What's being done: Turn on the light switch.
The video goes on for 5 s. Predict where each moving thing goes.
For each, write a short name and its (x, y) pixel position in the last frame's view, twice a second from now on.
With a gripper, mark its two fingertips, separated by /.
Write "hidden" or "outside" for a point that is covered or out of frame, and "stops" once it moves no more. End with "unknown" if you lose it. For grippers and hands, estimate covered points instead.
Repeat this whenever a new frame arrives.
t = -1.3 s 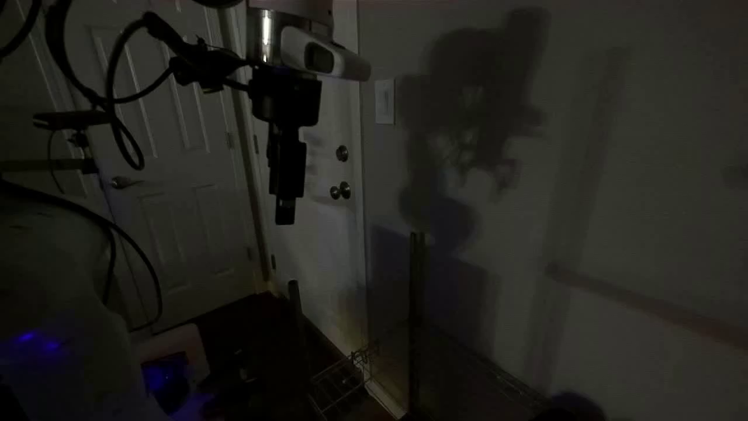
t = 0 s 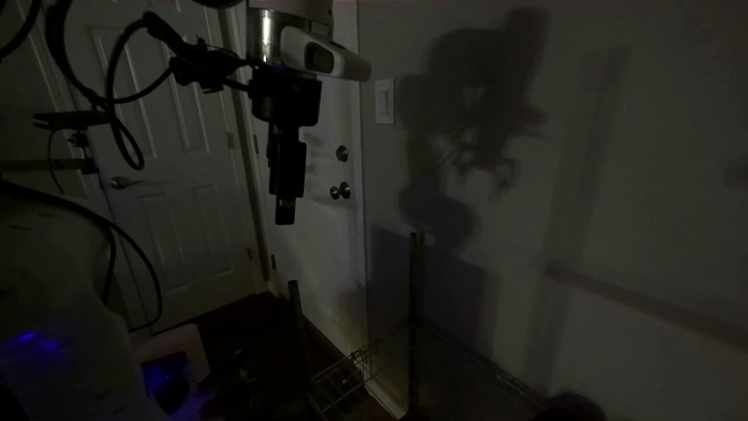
black robot gripper: (284, 222)/(286, 220) (319, 201)/(319, 199) (354, 180)/(352, 179) (382, 160)/(379, 159) (383, 141)/(380, 140) (383, 123)/(381, 122) (376, 122)/(374, 120) (369, 120)/(366, 119) (361, 115)/(359, 114) (352, 110)/(350, 109) (344, 105)/(342, 103)

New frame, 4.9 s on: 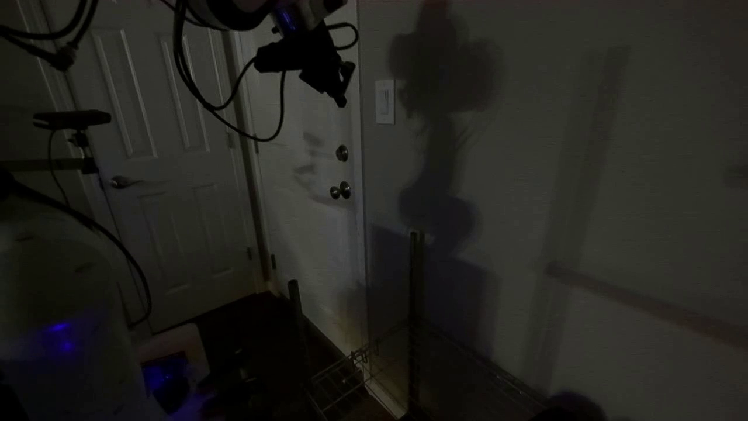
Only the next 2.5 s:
black robot gripper: (342, 105)/(340, 104) (349, 103)/(347, 102) (357, 101)/(355, 100) (368, 99)/(366, 98) (379, 97)/(376, 96) (385, 96)/(382, 95)

